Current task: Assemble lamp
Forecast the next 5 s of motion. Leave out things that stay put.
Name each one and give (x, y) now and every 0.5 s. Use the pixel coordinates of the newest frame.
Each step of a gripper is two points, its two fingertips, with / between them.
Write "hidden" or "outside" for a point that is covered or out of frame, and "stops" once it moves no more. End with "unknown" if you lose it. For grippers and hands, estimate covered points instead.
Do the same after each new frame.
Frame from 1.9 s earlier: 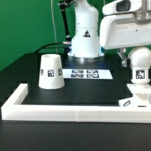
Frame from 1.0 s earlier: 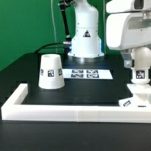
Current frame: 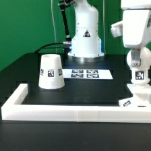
white lamp bulb: (139, 67) (140, 67) (142, 67) (143, 67) (142, 68) (142, 68) (142, 68) (142, 68) (142, 68) stops
gripper: (137, 66)/(140, 62) (136, 66)/(143, 63) (132, 66)/(150, 63) (132, 65)/outside (130, 65)/outside (132, 64)/outside (136, 64)/outside (141, 63)/(150, 68) (139, 63)/outside (132, 65)/outside (128, 67)/outside

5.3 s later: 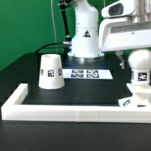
gripper: (128, 68)/outside (131, 68)/outside (137, 69)/(150, 65) (139, 69)/(145, 64) (140, 69)/(140, 65) (139, 69)/(141, 65) (134, 68)/(147, 66) (131, 68)/outside (127, 67)/outside (127, 67)/(150, 69) (133, 66)/outside

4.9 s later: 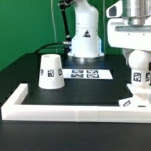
gripper: (133, 67)/outside (136, 67)/(150, 71) (139, 66)/(149, 71) (136, 67)/outside (132, 68)/outside (131, 69)/outside (134, 70)/outside (140, 70)/outside (146, 71)/(146, 67) (147, 72)/(141, 67) (144, 71)/(141, 68)

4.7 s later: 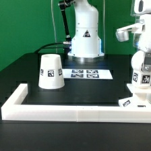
gripper: (146, 71)/(141, 67) (141, 71)/(142, 68) (134, 71)/(148, 68) (131, 70)/outside (129, 70)/outside (129, 70)/outside (130, 69)/outside (136, 68)/(149, 73) (137, 68)/(149, 74) (135, 68)/outside (133, 70)/outside

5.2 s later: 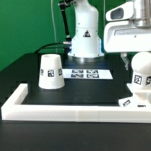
white lamp bulb: (143, 72) (143, 72) (142, 72) (142, 72) (142, 72) (142, 72) stops
gripper: (133, 70)/outside (132, 71)/outside (135, 71)/outside (138, 69)/(150, 65) (141, 71)/(145, 66) (142, 71)/(143, 67) (136, 70)/(148, 68) (131, 69)/outside (127, 68)/outside (128, 68)/outside (132, 67)/outside

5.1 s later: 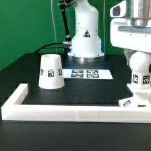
gripper: (133, 67)/outside (137, 67)/(150, 72) (142, 66)/(149, 72) (143, 66)/outside (143, 65)/outside (139, 66)/outside (134, 68)/outside (128, 70)/outside (128, 70)/(150, 66) (134, 70)/(150, 64) (137, 69)/(149, 65)

